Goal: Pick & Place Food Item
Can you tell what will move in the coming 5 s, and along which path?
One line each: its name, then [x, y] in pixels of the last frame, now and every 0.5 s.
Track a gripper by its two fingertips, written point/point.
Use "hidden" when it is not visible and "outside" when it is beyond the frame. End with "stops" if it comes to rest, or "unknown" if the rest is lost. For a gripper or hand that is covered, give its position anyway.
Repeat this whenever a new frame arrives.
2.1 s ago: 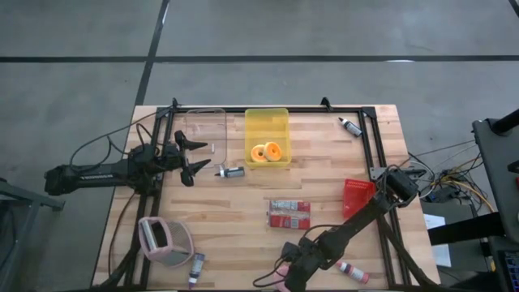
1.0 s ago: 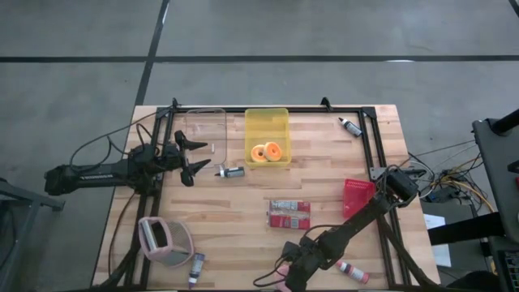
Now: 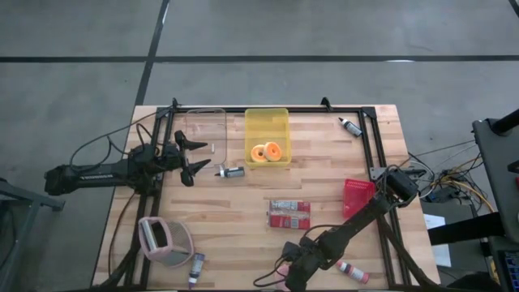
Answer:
pink toy donut: [286, 277] [286, 277] [286, 274] [285, 261] [281, 236] [275, 199] [273, 167] [271, 136] [270, 122] [269, 128] [270, 132]
robot's right gripper: [289, 275]/[292, 269] [290, 274]/[292, 269] [291, 272]/[293, 267] [289, 262]/[291, 258] [282, 230]/[284, 225] [279, 196]/[281, 192] [279, 158]/[281, 154] [277, 131]/[279, 128] [273, 120]/[275, 118] [272, 129]/[274, 127] [273, 132]/[275, 130]

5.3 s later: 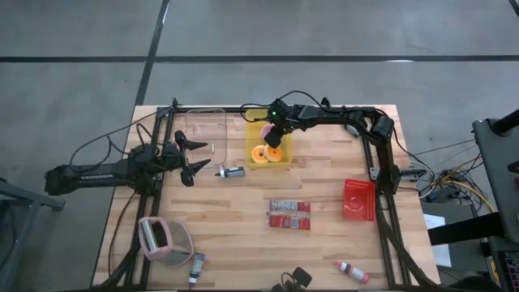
robot's right gripper: [272, 132]/[275, 129] [271, 134]/[276, 127] [270, 134]/[275, 127] [270, 127]/[275, 120] [262, 135]/[267, 127] [257, 158]/[259, 147] [254, 178]/[253, 167] [249, 184]/[246, 172] [244, 182]/[241, 171] [270, 187]/[269, 177] [290, 201]/[292, 190]

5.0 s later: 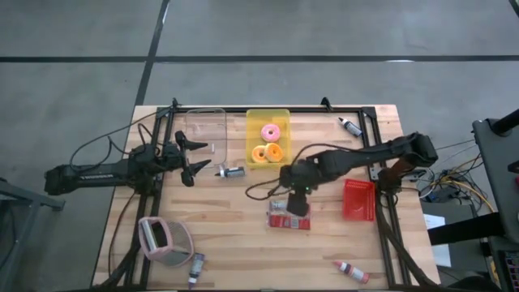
robot's right gripper: [290, 201]/[292, 190] [315, 228]/[321, 219] [340, 263]/[348, 254] [343, 268]/[349, 258] [339, 276]/[345, 267] [343, 274]/[349, 266] [339, 273]/[345, 265] [340, 270]/[346, 261] [344, 271]/[349, 263] stops

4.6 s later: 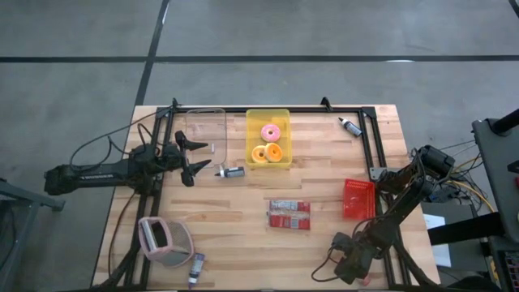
robot's right gripper: [346, 269]/[349, 264] [346, 269]/[348, 264] [346, 268]/[349, 263] [339, 255]/[343, 250] [334, 230]/[339, 225] [329, 208]/[334, 203] [341, 197]/[347, 194] [353, 189]/[359, 188] [355, 188]/[362, 188] [355, 189]/[361, 188] [352, 192]/[359, 190]

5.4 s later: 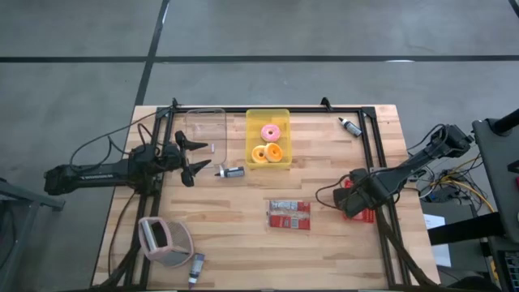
robot's right gripper: [351, 196]/[358, 195] [350, 196]/[357, 196] [348, 200]/[355, 199] [347, 200]/[354, 199] [345, 201]/[355, 200] [345, 201]/[355, 200] [345, 196]/[355, 194] [316, 162]/[325, 154] [298, 162]/[305, 154] [281, 168]/[285, 158] [271, 166]/[273, 156]

